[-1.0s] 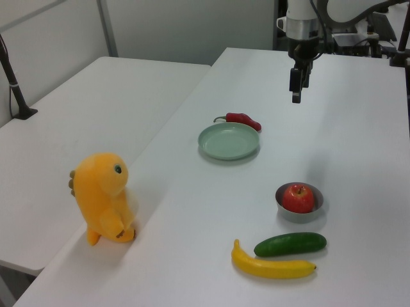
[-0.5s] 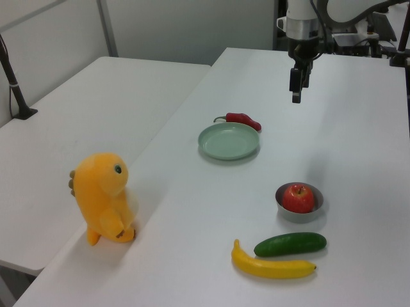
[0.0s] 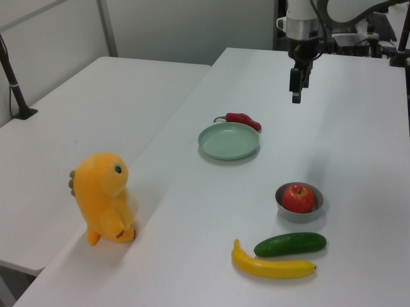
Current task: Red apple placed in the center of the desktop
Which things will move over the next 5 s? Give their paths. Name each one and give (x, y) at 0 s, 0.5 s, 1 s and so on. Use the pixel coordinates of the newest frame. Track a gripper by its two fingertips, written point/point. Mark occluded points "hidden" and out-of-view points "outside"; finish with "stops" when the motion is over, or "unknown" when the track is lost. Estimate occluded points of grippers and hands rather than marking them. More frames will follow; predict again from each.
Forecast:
red apple: (298, 200) (298, 200) (298, 200) (298, 200) (298, 200) (298, 200) (297, 200) (297, 191) (289, 153) (281, 123) (274, 124)
gripper: (305, 88)/(297, 103) (303, 93)/(296, 108) (305, 114)/(300, 131) (313, 148)/(312, 170) (305, 183)/(304, 206) (299, 182)/(298, 205) (296, 185)/(296, 209) (295, 188)/(294, 207) (291, 139)/(285, 155) (285, 112)/(276, 124) (279, 114)/(269, 125)

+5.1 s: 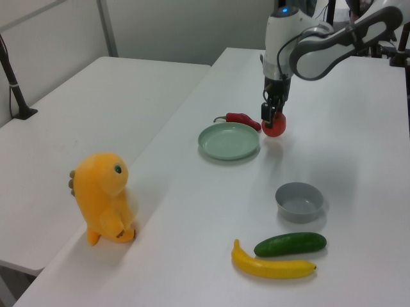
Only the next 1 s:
gripper: (279, 116)/(269, 128) (280, 117)/(268, 132) (288, 99)/(276, 114)

